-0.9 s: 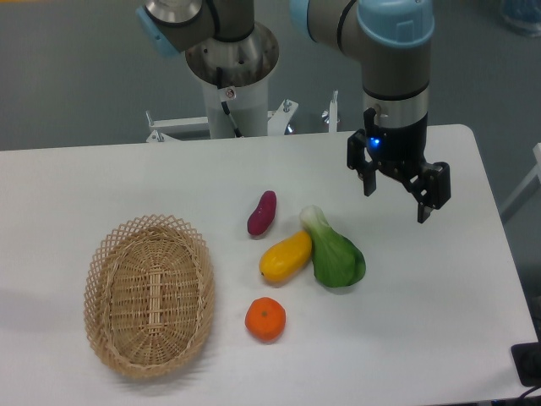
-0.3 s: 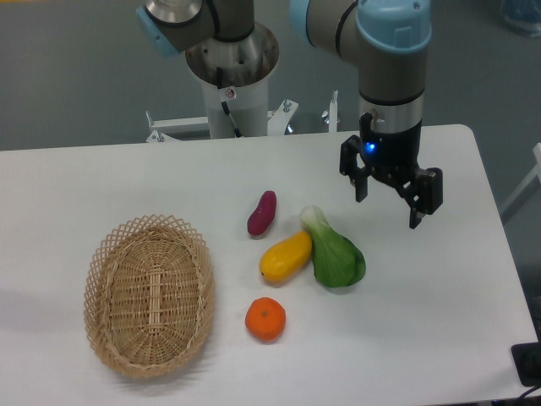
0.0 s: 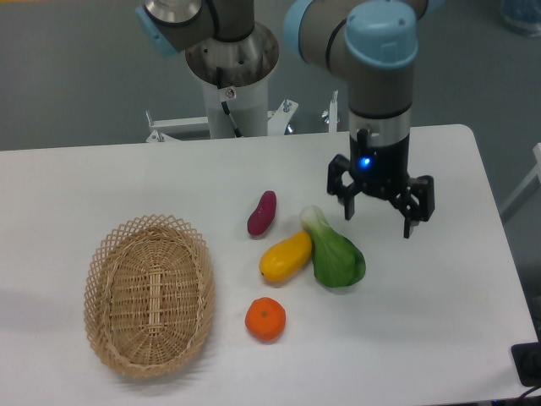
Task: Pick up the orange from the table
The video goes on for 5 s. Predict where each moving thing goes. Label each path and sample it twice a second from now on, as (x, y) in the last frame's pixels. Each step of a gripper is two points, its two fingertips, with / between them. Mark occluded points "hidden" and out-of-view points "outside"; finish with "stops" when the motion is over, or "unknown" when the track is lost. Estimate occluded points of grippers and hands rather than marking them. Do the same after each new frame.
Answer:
orange: (265, 319) (265, 319) (265, 319) (265, 319) (265, 319) (265, 319) (267, 320) (277, 324) (309, 316) (345, 288) (370, 251)
gripper: (407, 233)/(352, 219) (363, 264)/(311, 251) (310, 298)/(262, 287) (293, 315)/(248, 302) (293, 322)/(248, 310) (288, 325)/(244, 312) (282, 323)/(250, 314) (289, 324)/(258, 316) (330, 326)/(293, 317) (368, 294)/(329, 282) (402, 245)/(364, 226)

